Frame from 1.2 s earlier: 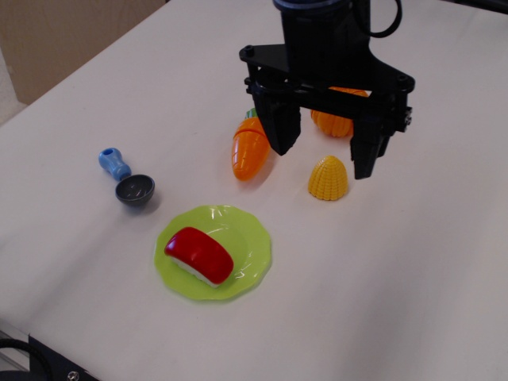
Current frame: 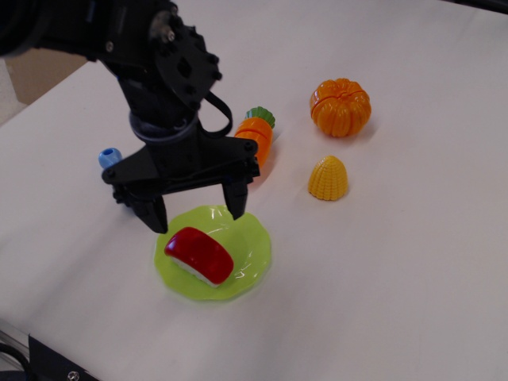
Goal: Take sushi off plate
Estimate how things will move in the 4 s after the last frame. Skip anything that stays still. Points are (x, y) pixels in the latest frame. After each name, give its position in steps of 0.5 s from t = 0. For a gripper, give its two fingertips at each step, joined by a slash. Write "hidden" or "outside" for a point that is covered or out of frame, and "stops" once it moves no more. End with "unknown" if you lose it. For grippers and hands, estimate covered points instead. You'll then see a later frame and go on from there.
red and white toy sushi: (198, 256) (202, 256) (205, 256) (200, 239) (185, 183) (174, 132) (182, 145) (187, 160) (187, 160)
black robot gripper: (161, 232)/(237, 218) (173, 254)/(238, 234) (186, 275)/(238, 251) (185, 266)/(230, 242) (172, 208)/(212, 189) (162, 154)/(198, 138) (156, 154)/(202, 135) (146, 147)/(205, 128) (147, 121)/(214, 105)

